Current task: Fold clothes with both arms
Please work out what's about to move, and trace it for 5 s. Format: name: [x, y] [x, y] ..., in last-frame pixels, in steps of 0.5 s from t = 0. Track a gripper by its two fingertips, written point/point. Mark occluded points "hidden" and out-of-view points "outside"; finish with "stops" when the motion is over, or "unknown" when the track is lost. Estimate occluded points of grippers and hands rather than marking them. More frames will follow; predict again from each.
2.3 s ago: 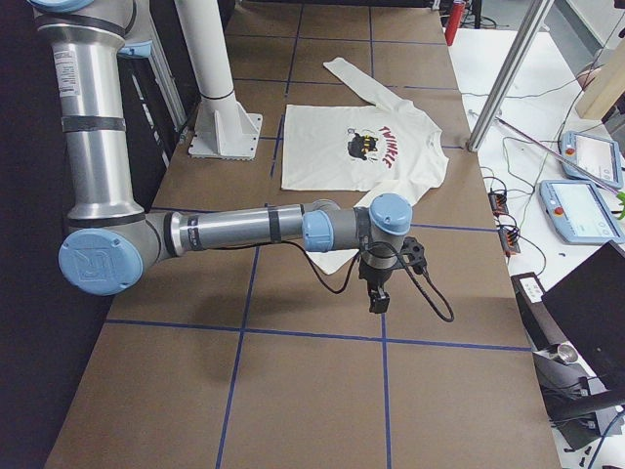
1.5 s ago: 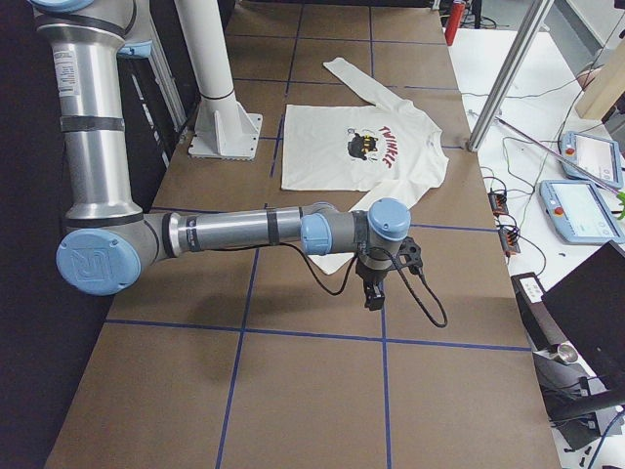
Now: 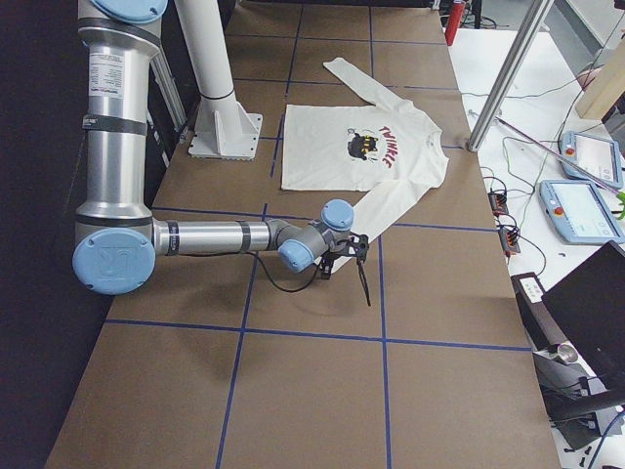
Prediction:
robot's left gripper: outside/[352, 2] outside/[352, 2] outside/[352, 2] outside/[352, 2] outside/[353, 2] outside/[353, 2] outside/[354, 2] outside/[354, 2] [358, 1]/[353, 8] [350, 30]/[348, 37] [342, 47]/[341, 55]
robot's right gripper: [329, 254]/[325, 276] [328, 265]/[326, 278] [329, 261]/[328, 268] [334, 244]/[334, 244] [370, 181]/[370, 181] [393, 102]/[393, 102] [376, 84]/[376, 85] [373, 90]/[373, 90] [378, 81]/[378, 88] [387, 98]/[384, 117] [391, 134]/[386, 154]

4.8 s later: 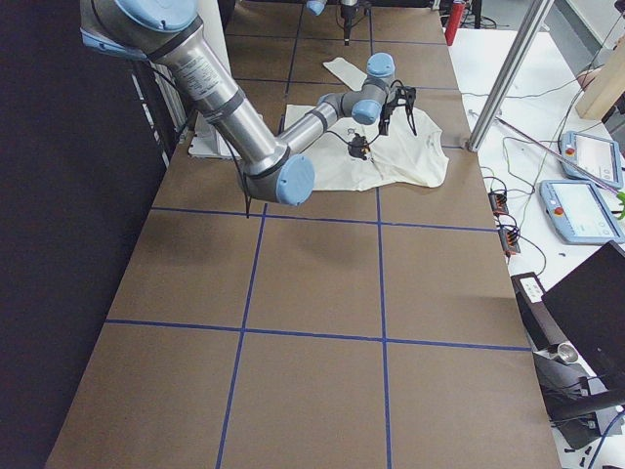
robot's left gripper: [345, 42]/[344, 50] [340, 52]/[340, 59] [341, 56]/[341, 62] [340, 59]/[339, 64] [338, 62]/[338, 62] [351, 39]/[351, 40] [365, 28]/[365, 28] [379, 44]/[380, 44] [381, 109]/[381, 109] [382, 150]/[382, 150] [381, 161]/[383, 163]
robot's right gripper: [390, 123]/[386, 142] [390, 141]/[385, 162] [389, 146]/[383, 167] [388, 146]/[382, 167] [388, 146]/[382, 167] [385, 149]/[379, 172] [385, 154]/[377, 177] [385, 158]/[378, 181] [386, 171]/[380, 198] [383, 178]/[376, 207] [381, 180]/[373, 209]

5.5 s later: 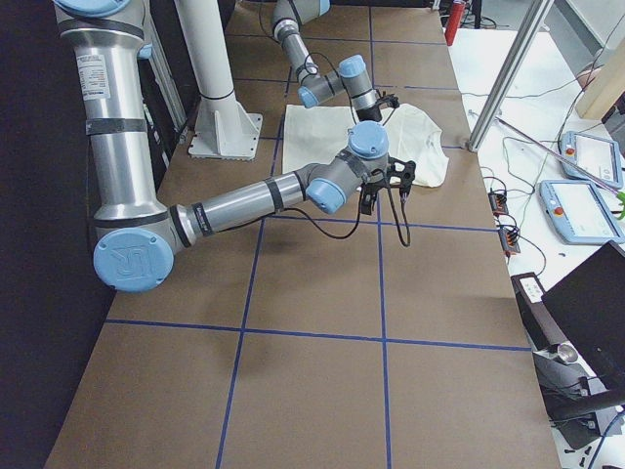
robot's left gripper: [381, 154]/[386, 159] [376, 107]/[379, 111] [369, 72]/[370, 77] [370, 71]/[371, 76] [371, 73]/[372, 78] [371, 75]/[373, 80] [371, 76]/[373, 80] [371, 76]/[374, 80] [335, 88]/[340, 92] [301, 100]/[305, 105] [290, 104]/[294, 109]
robot's right gripper: [378, 180]/[371, 208] [363, 176]/[355, 199] [325, 162]/[314, 181] [299, 171]/[287, 185] [291, 179]/[280, 191] [287, 182]/[280, 191] [286, 186]/[282, 190] [286, 184]/[286, 184] [285, 173]/[285, 173] stops

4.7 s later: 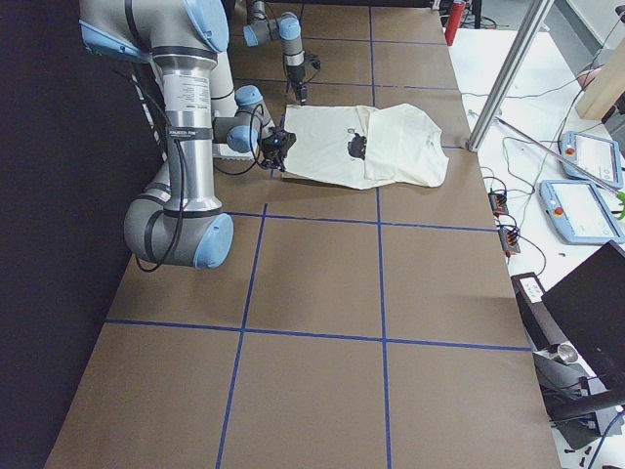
cream long-sleeved shirt: [363, 146] [363, 146] [363, 146] [363, 146] [358, 145] [347, 143] [343, 143] [350, 144] [361, 145] [372, 146] [375, 146]
robot's left gripper: [297, 102]/[301, 107] [289, 104]/[293, 110] [287, 105]/[291, 110] [287, 106]/[289, 109] [287, 105]/[287, 105] [277, 91]/[277, 91] [276, 87]/[276, 87] [323, 91]/[323, 91] [361, 91]/[362, 91] [379, 94]/[380, 94] [385, 99]/[385, 99]
robot's right gripper: [284, 171]/[283, 171] [284, 171]/[283, 171] [284, 170]/[284, 171] [284, 170]/[284, 170] [283, 168]/[283, 169] [262, 165]/[261, 165] [266, 158]/[266, 159] [320, 157]/[319, 158] [370, 164]/[369, 165] [393, 173]/[393, 173] [400, 180]/[399, 181]

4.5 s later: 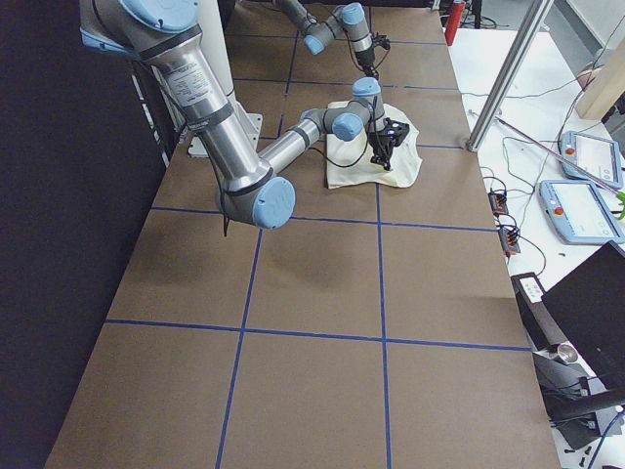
cream long-sleeved shirt: [372, 146] [375, 146] [375, 146] [375, 146] [375, 146] [375, 146] [373, 146] [372, 146] [357, 149] [315, 159] [303, 162]
robot's left gripper: [380, 95]/[380, 95] [385, 99]/[385, 99] [386, 100]/[387, 100] [390, 95]/[392, 96] [389, 90]/[392, 92] [389, 89]/[392, 90] [389, 89]/[392, 90] [389, 89]/[392, 91] [389, 89]/[392, 91] [389, 88]/[392, 90] [375, 91]/[379, 91]
robot's right gripper: [394, 173]/[393, 173] [400, 181]/[399, 181] [400, 181]/[399, 182] [397, 167]/[394, 171] [366, 166]/[360, 175] [351, 174]/[343, 185] [344, 180]/[335, 190] [332, 184]/[331, 185] [306, 173]/[306, 173] [239, 146]/[239, 147] [257, 139]/[248, 150]

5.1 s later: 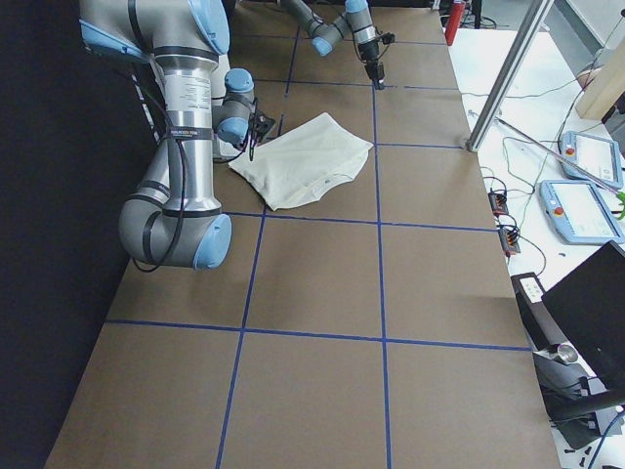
cream long-sleeved shirt: [303, 162] [303, 162] [303, 162] [303, 162] [303, 162] [305, 161] [325, 152] [355, 140] stops
robot's left gripper: [371, 92]/[375, 92] [341, 100]/[346, 101] [322, 114]/[327, 116] [321, 116]/[325, 118] [323, 117]/[324, 117] [331, 114]/[331, 114] [384, 109]/[385, 109] [404, 103]/[407, 104] [387, 89]/[391, 90] stops
robot's right gripper: [264, 137]/[253, 150] [324, 141]/[309, 160] [352, 149]/[339, 169] [354, 151]/[341, 170] [355, 150]/[342, 170] [356, 150]/[343, 169] [356, 142]/[343, 161] [345, 129]/[332, 148] [314, 131]/[301, 147] [305, 147]/[294, 158] [303, 150]/[296, 157]

